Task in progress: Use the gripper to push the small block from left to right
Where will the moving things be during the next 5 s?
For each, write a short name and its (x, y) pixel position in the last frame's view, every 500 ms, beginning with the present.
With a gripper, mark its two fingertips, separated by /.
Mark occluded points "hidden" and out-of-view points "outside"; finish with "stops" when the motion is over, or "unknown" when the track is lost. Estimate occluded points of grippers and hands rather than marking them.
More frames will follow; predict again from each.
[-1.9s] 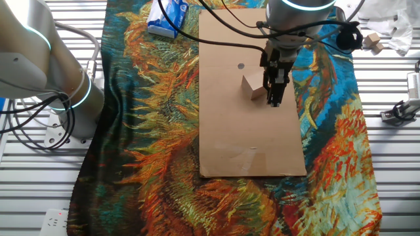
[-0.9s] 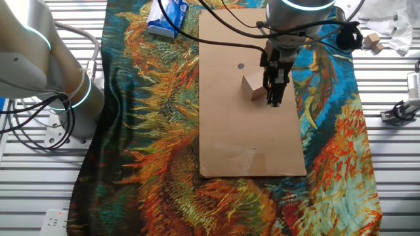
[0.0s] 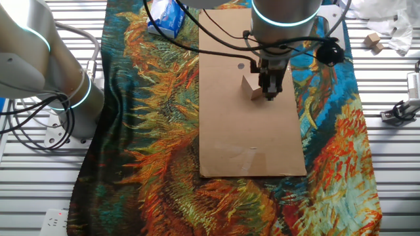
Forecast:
gripper: (266, 75)/(267, 95) (268, 84)/(268, 88) (268, 86)/(268, 86) (265, 91)/(265, 91) (263, 93)/(263, 93) (262, 96)/(262, 96) stops

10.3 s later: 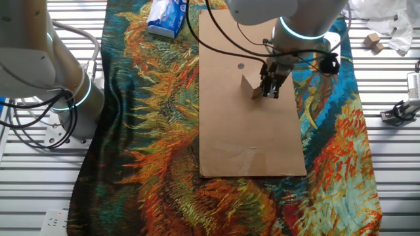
gripper: (263, 94)/(263, 94) (256, 103)/(256, 103) (251, 108)/(251, 108) stops

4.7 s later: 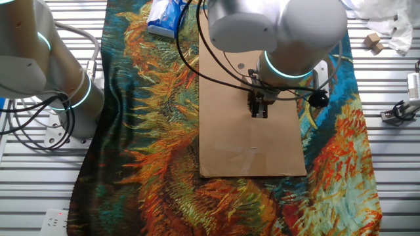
gripper: (251, 107)/(251, 107) (251, 107)/(251, 107) (251, 107)/(251, 107) (251, 107)/(251, 107) (251, 107)/(251, 107) (251, 108)/(251, 108) (256, 101)/(256, 101) (262, 93)/(262, 93) (265, 90)/(265, 90) (263, 93)/(263, 93) (258, 100)/(258, 100)

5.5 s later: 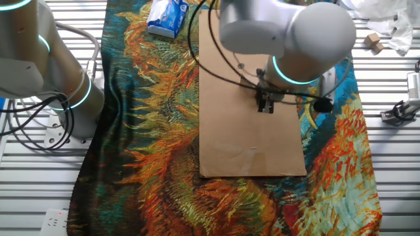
gripper: (259, 98)/(259, 98) (265, 90)/(265, 90) (264, 90)/(264, 90) (258, 98)/(258, 98) stops

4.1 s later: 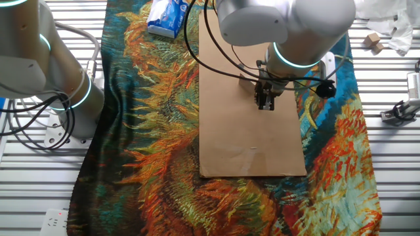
gripper: (257, 101)/(257, 101) (258, 101)/(258, 101) (258, 101)/(258, 101) (257, 101)/(257, 101) (258, 101)/(258, 101) (258, 101)/(258, 101) (256, 101)/(256, 101) (226, 103)/(226, 103) (232, 106)/(232, 106) (236, 106)/(236, 106) (241, 103)/(241, 103)

